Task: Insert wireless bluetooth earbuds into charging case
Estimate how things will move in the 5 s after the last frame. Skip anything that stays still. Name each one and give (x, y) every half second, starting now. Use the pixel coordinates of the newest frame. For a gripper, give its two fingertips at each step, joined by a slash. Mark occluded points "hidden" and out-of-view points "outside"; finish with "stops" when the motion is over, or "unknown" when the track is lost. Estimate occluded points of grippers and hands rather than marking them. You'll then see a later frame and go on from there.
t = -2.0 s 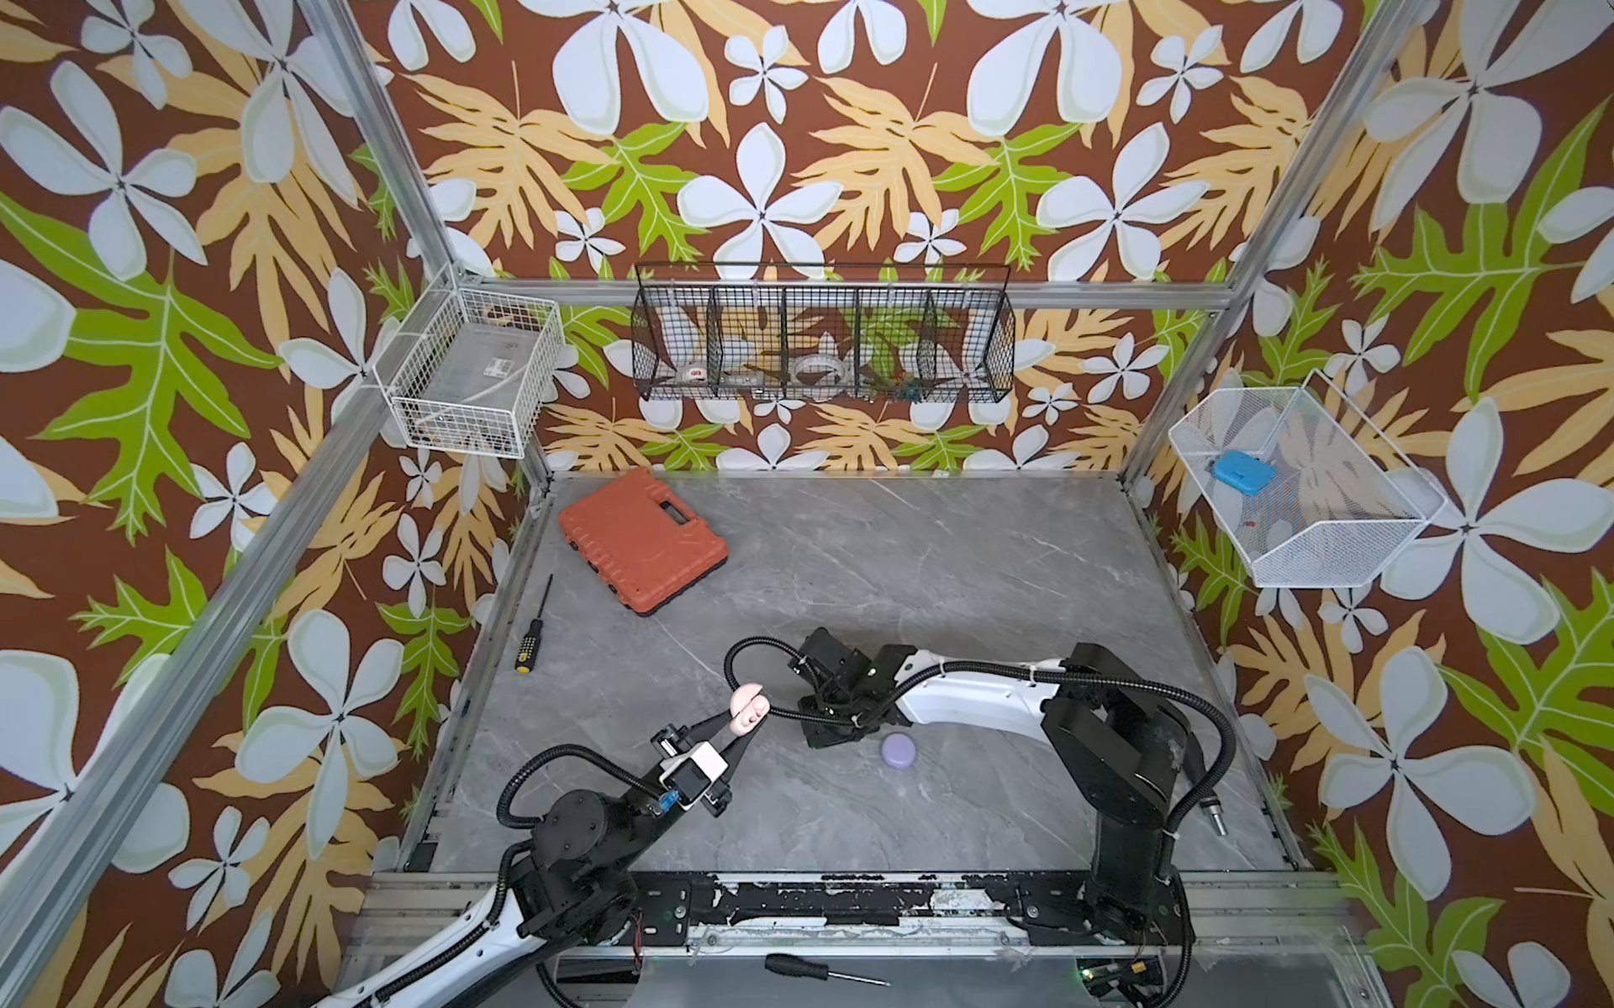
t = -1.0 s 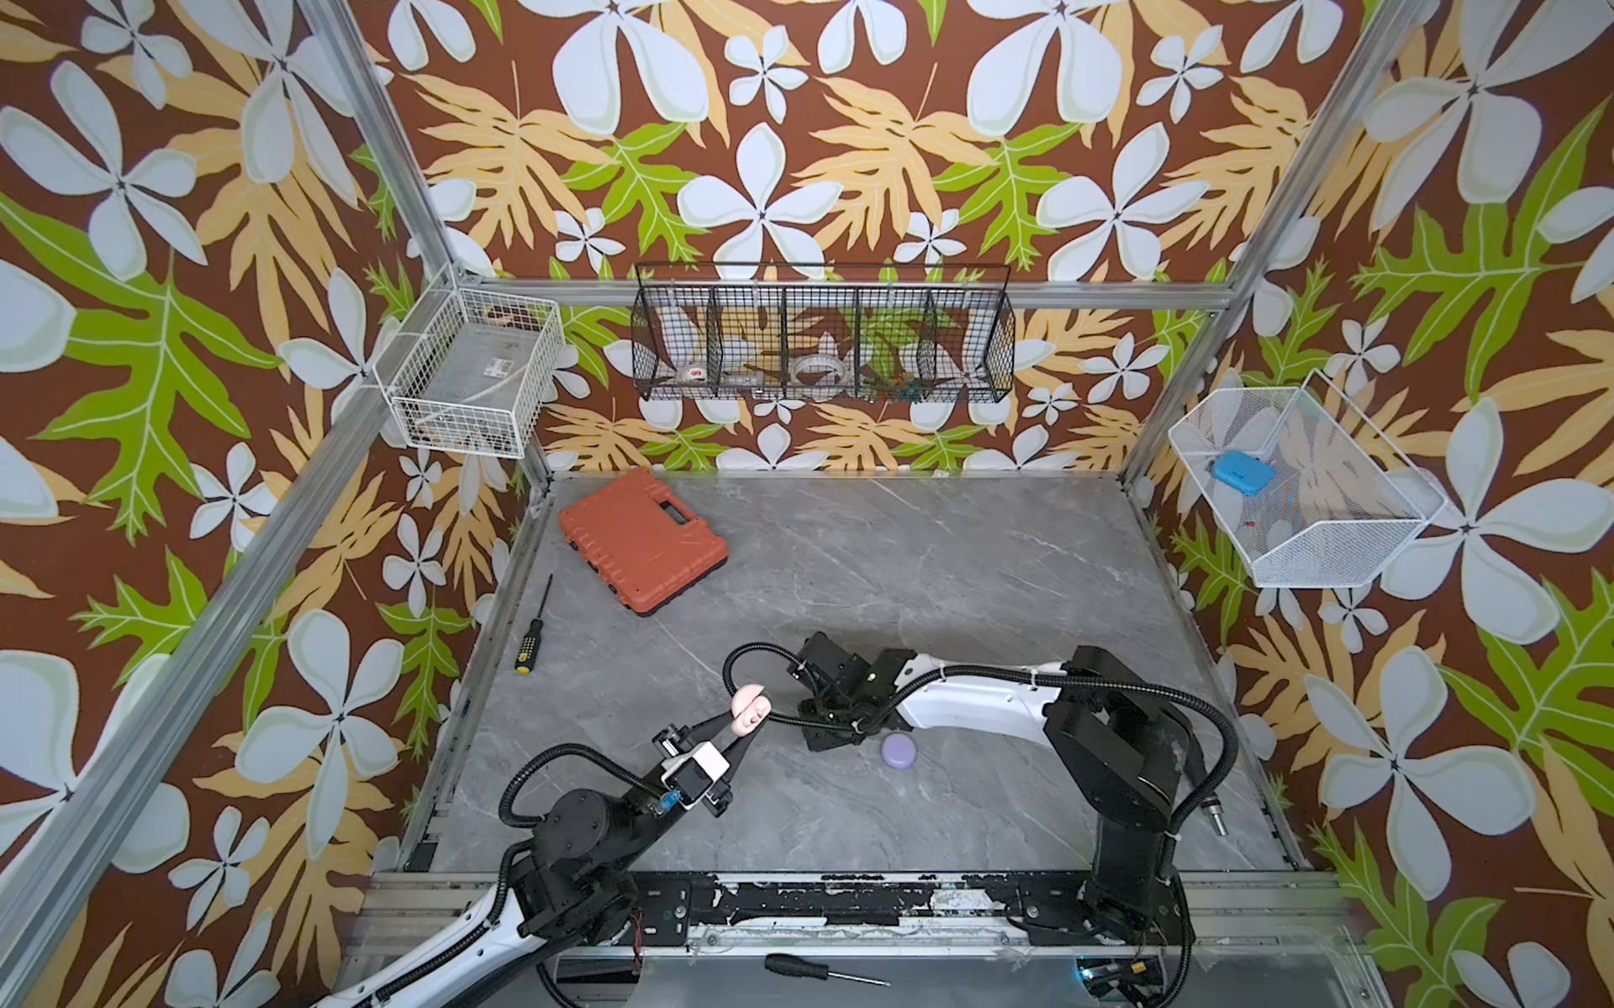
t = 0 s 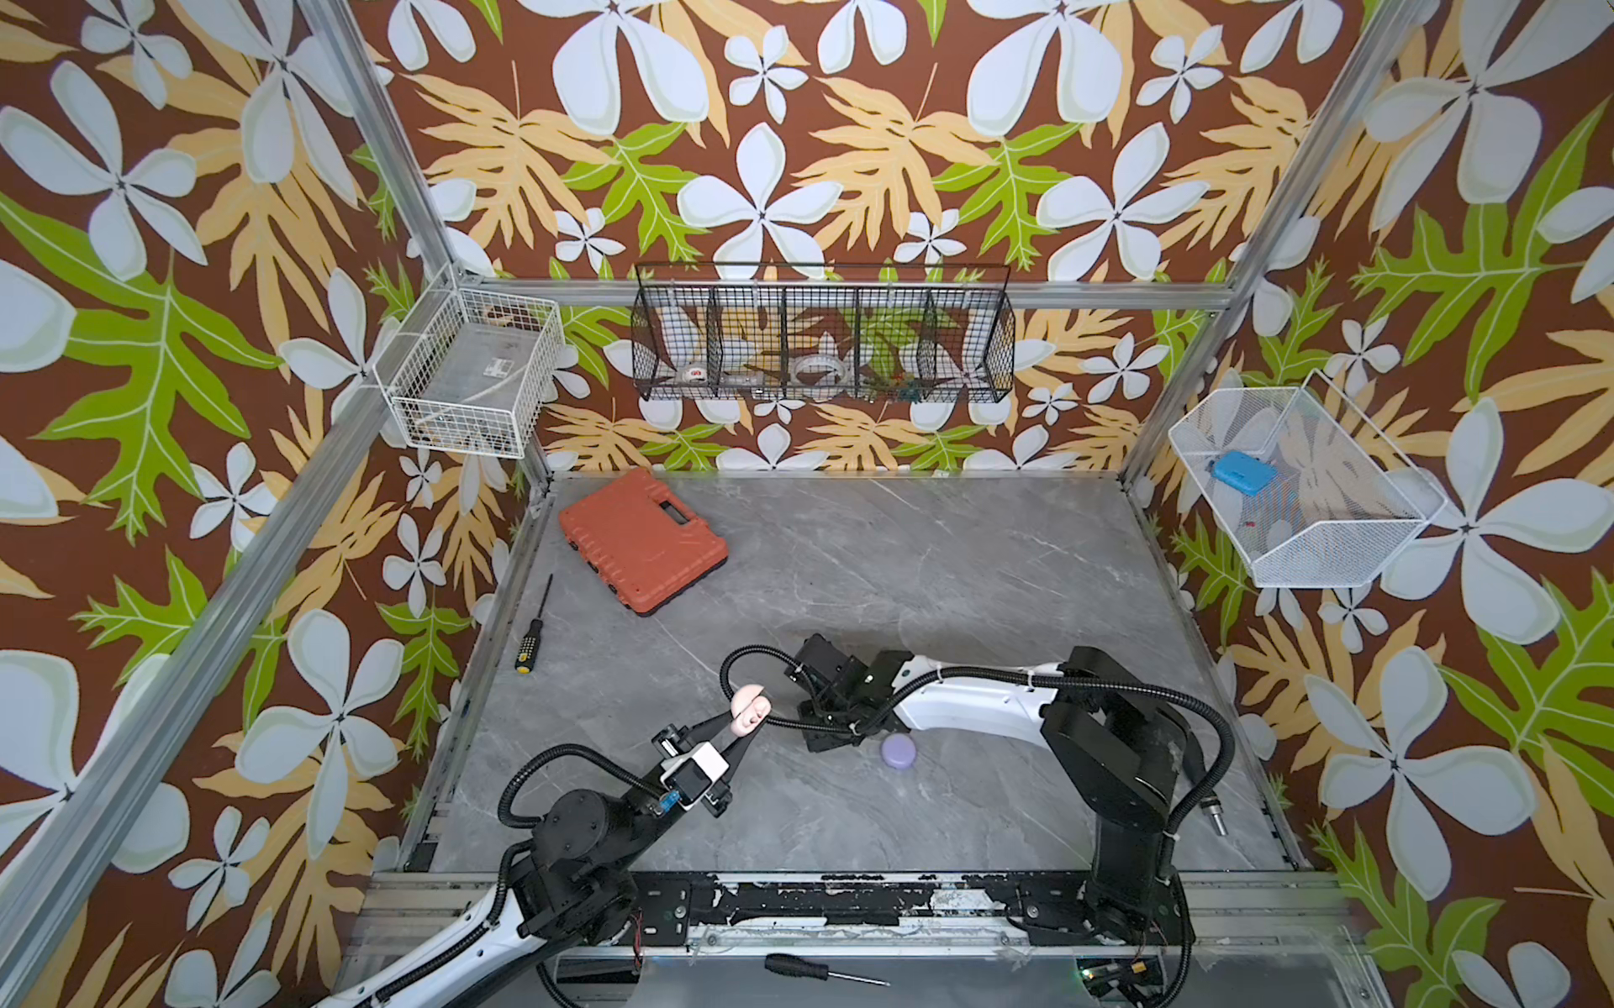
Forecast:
pink charging case: (749, 708) (750, 708) (752, 709) (755, 711) (758, 711) (759, 703) (752, 689) (701, 662) (661, 648) stops
small pale earbud: hidden hidden hidden hidden hidden (820, 693) (806, 720) (797, 738) hidden hidden hidden
robot's left gripper: (753, 701)/(765, 714) (755, 702)/(766, 715) (756, 702)/(767, 716) (760, 704)/(771, 718) (762, 705)/(773, 719) (764, 699)/(776, 712) (768, 692)/(779, 705) (704, 652)/(720, 658) (669, 642)/(686, 646) stops
robot's right gripper: (813, 734)/(825, 731) (813, 734)/(825, 731) (822, 736)/(834, 733) (820, 725)/(831, 723) (825, 712)/(836, 710) (827, 671)/(838, 668) (824, 650)/(835, 645) (820, 717)/(840, 710) (791, 746)/(810, 737) stops

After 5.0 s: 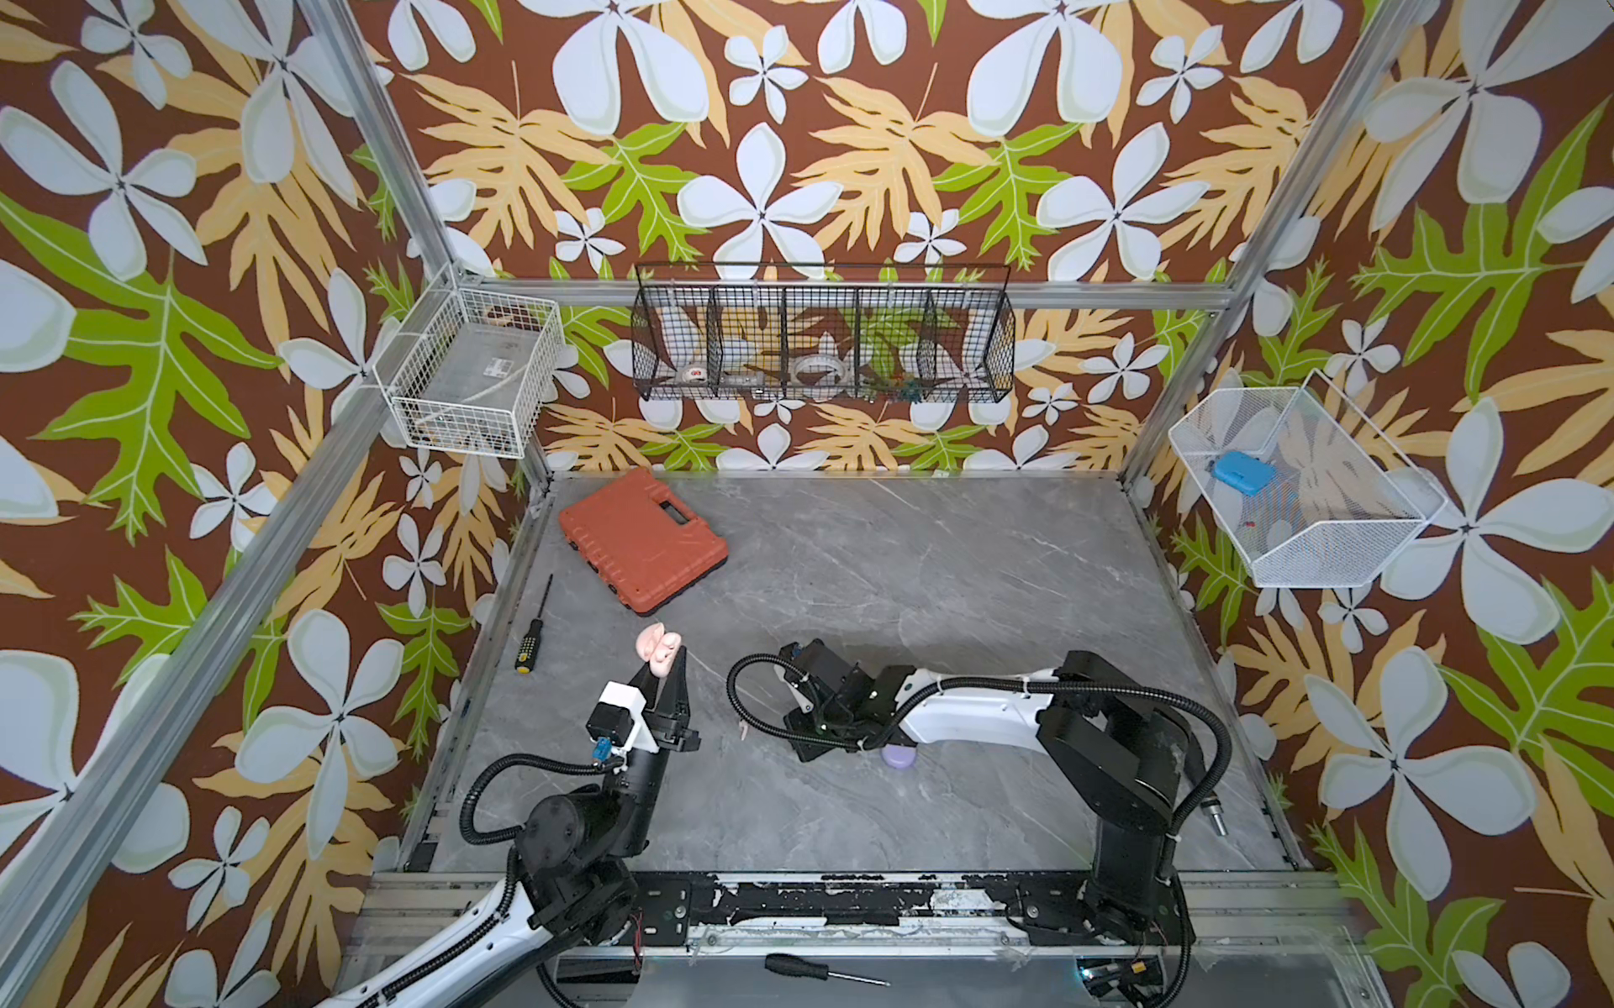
pink charging case: (658, 648) (658, 648) (656, 649) (654, 650) (651, 650) (651, 650) (652, 650) (656, 650) (691, 655) (719, 658) (746, 675)
robot's left gripper: (667, 643)/(683, 647) (666, 643)/(683, 647) (665, 643)/(682, 647) (663, 644)/(680, 648) (661, 644)/(677, 648) (660, 644)/(677, 648) (661, 644)/(678, 648) (663, 645)/(680, 649) (697, 651)/(713, 657) (724, 655)/(739, 662) (752, 676)/(764, 685)
robot's right gripper: (789, 738)/(799, 733) (787, 736)/(798, 730) (787, 732)/(798, 726) (795, 745)/(809, 735) (788, 736)/(806, 725) (790, 736)/(803, 728) (793, 737)/(805, 728) (797, 735)/(805, 729) (818, 740)/(825, 735) (831, 728)/(837, 723) (833, 705)/(839, 701)

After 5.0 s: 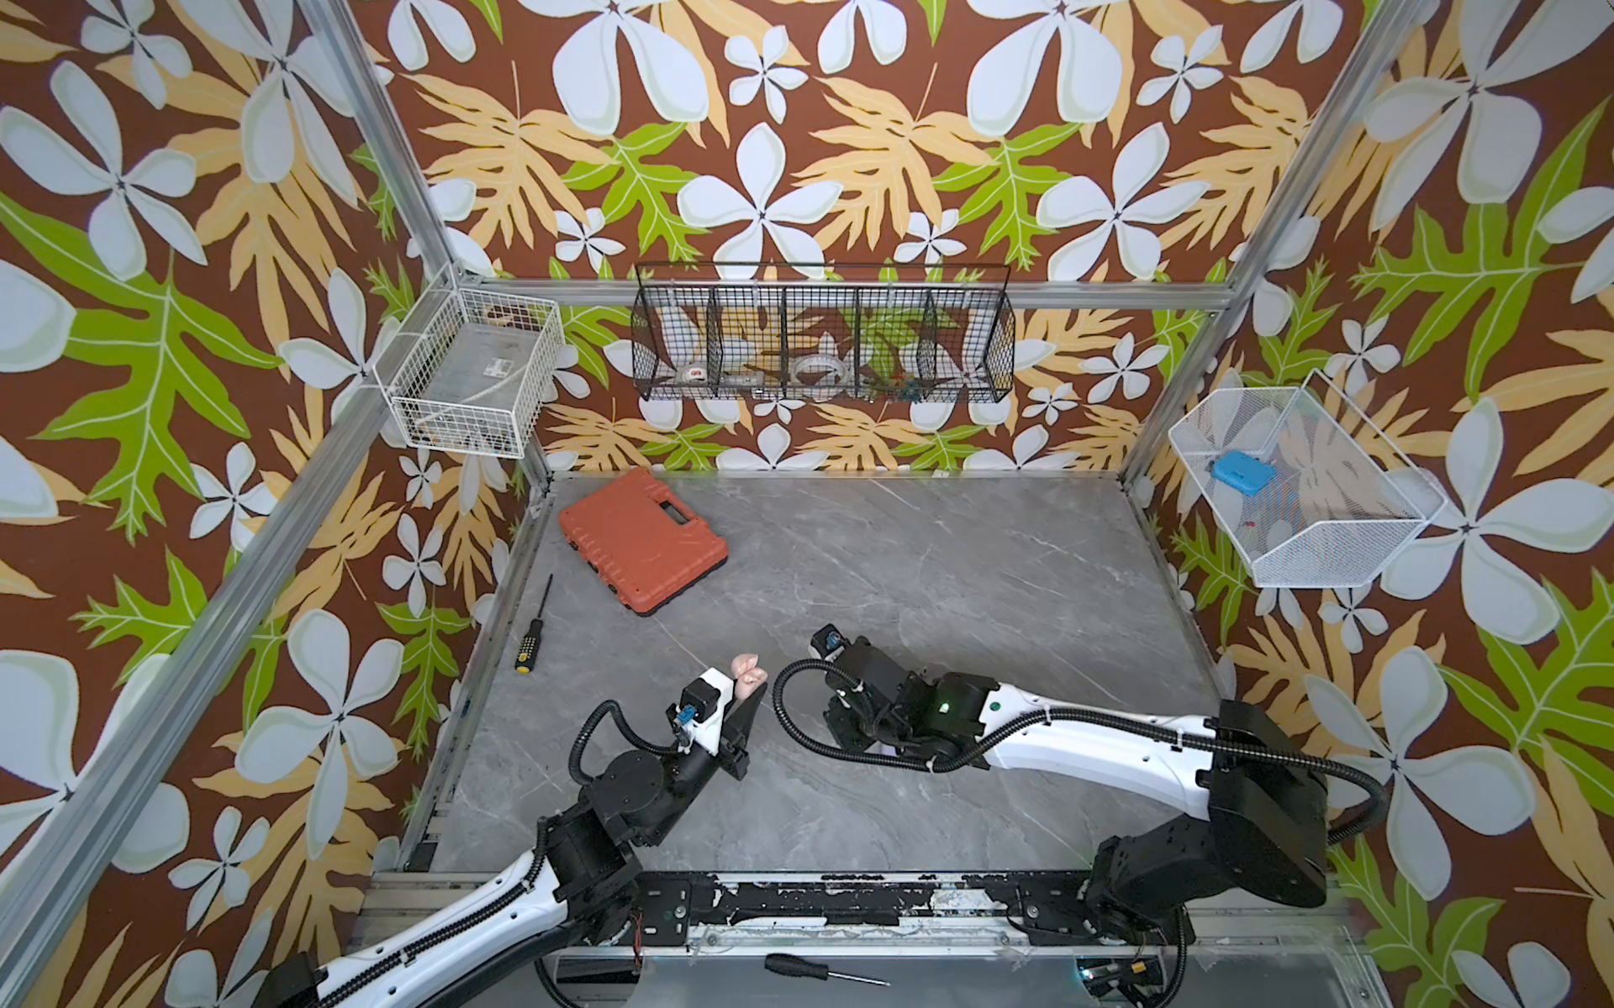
pink charging case: (746, 675) (765, 689) (779, 703) (784, 706) (784, 706) (786, 707) (787, 708) (785, 706) (781, 705) (778, 701) (763, 699)
robot's left gripper: (752, 676)/(765, 685) (772, 695)/(784, 705) (785, 707)/(796, 718) (789, 710)/(799, 721) (791, 712)/(801, 723) (791, 712)/(801, 723) (791, 712)/(801, 723) (787, 709)/(798, 720) (786, 709)/(796, 720) (785, 704)/(795, 716) (774, 699)/(784, 713)
robot's right gripper: (833, 705)/(839, 701) (831, 686)/(837, 682) (826, 676)/(832, 672) (811, 687)/(818, 681) (801, 694)/(807, 689) (796, 701)/(802, 695) (794, 706)/(800, 699) (787, 712)/(796, 703) (784, 710)/(797, 697) (785, 711)/(808, 687) (828, 656)/(884, 621)

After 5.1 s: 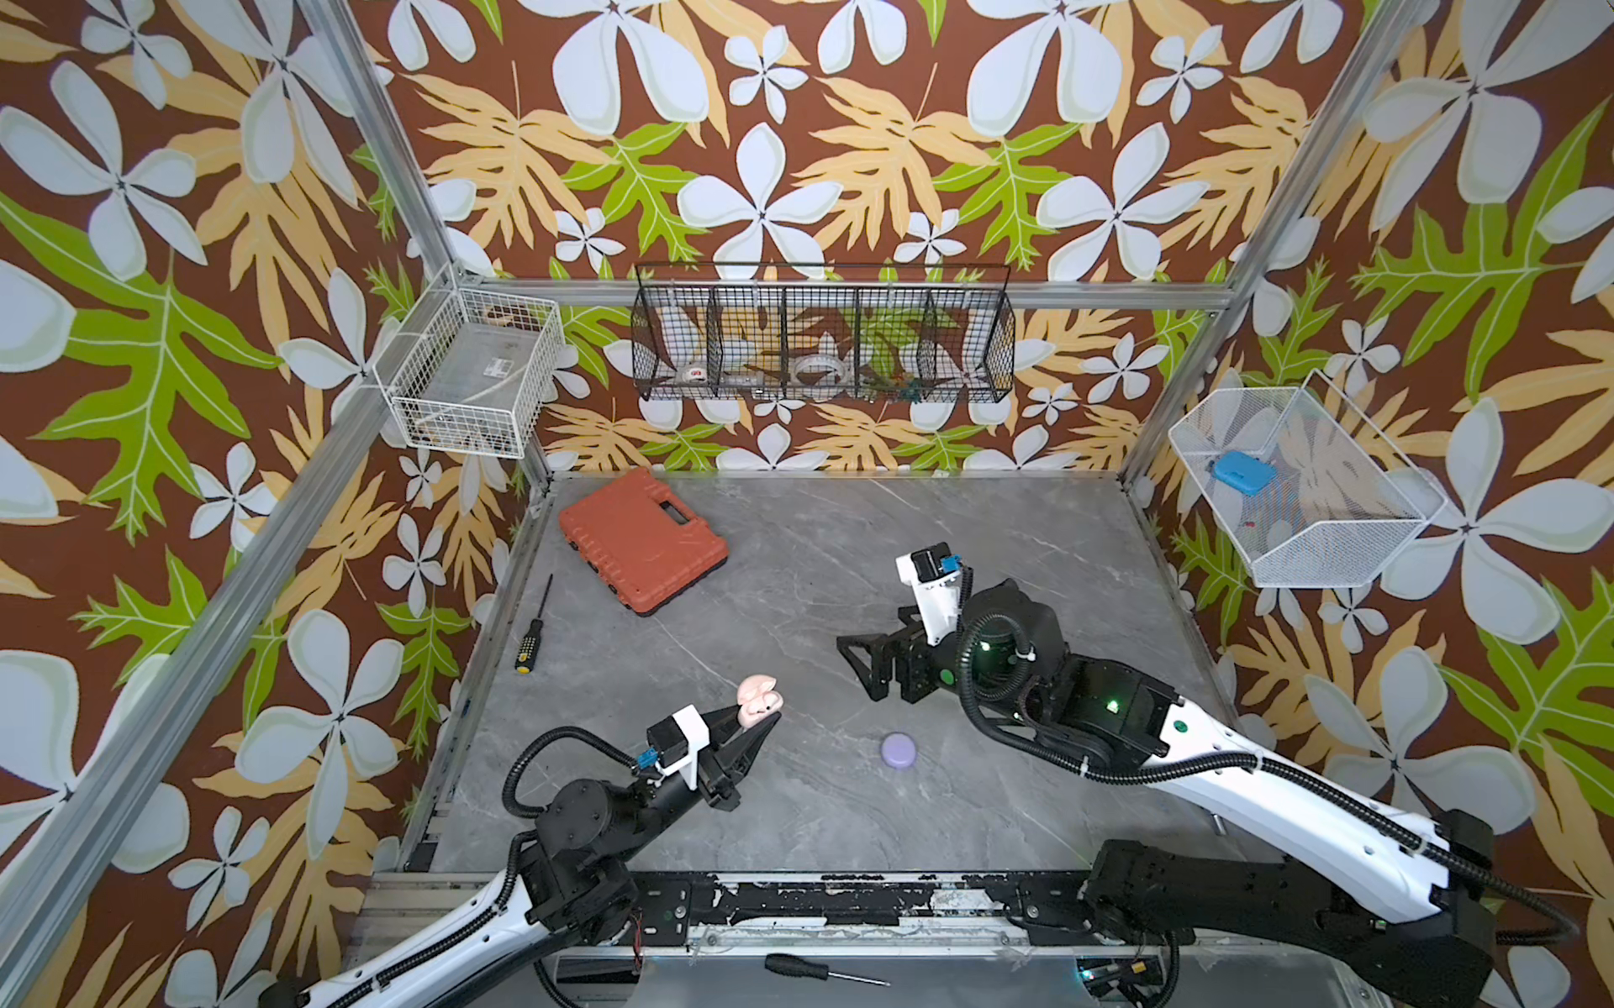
robot's right gripper: (838, 643)/(895, 616) (822, 660)/(880, 647) (792, 687)/(833, 679) (758, 713)/(785, 705) (748, 723)/(768, 715) (740, 722)/(757, 714) stops

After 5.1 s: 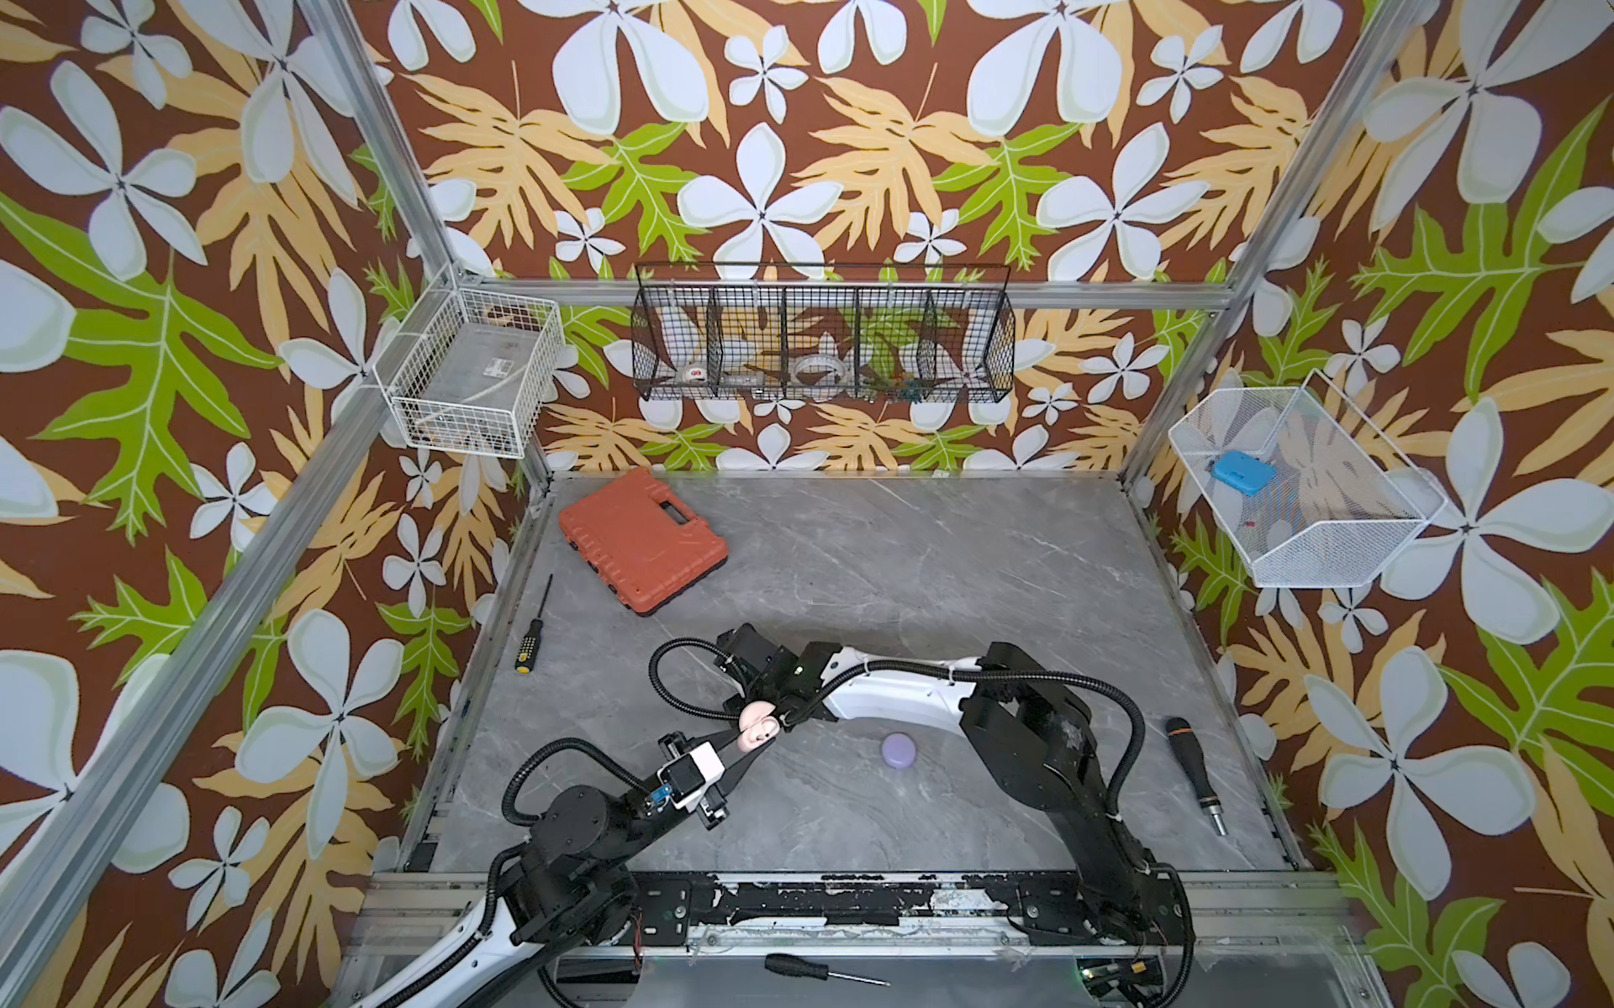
robot's right gripper: (737, 723)/(748, 717) (738, 721)/(746, 716) (745, 718)/(751, 715) (772, 719)/(778, 715) (807, 723)/(813, 720) (823, 709)/(829, 705) (836, 715)/(842, 712) (846, 748)/(852, 744) (835, 745)/(842, 739) (827, 742)/(833, 734) (809, 752)/(814, 743)

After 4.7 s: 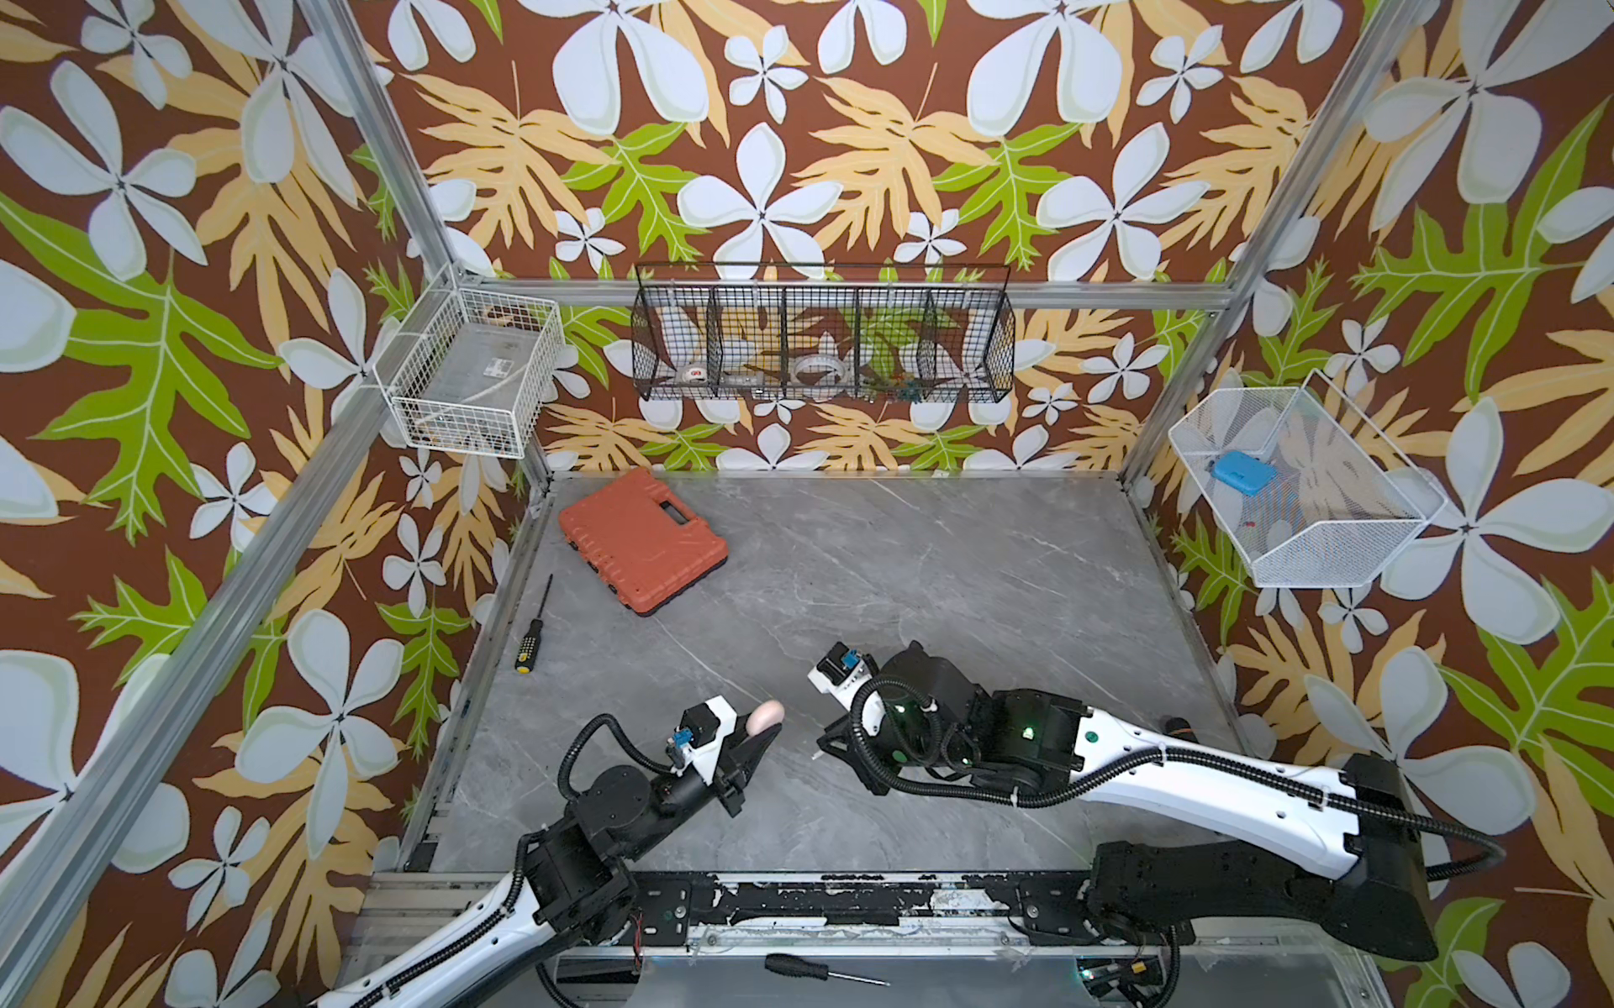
pink charging case: (764, 716) (770, 723) (776, 731) stops
small pale earbud: (817, 756) (806, 764) (795, 771) (784, 779) (787, 776) (791, 772) (792, 770) (793, 761) (797, 750) (801, 738) hidden
robot's left gripper: (769, 713)/(779, 724) (778, 722)/(787, 735) (783, 729)/(791, 742) (787, 735)/(795, 749) stops
robot's right gripper: (820, 744)/(826, 737) (801, 757)/(806, 748) (789, 773)/(792, 764) (785, 772)/(789, 763) (786, 768)/(789, 760) (789, 764)/(792, 756) (792, 757)/(795, 751) (795, 748)/(798, 742) (795, 744)/(798, 738) (803, 731)/(807, 724) (802, 728)/(806, 722)

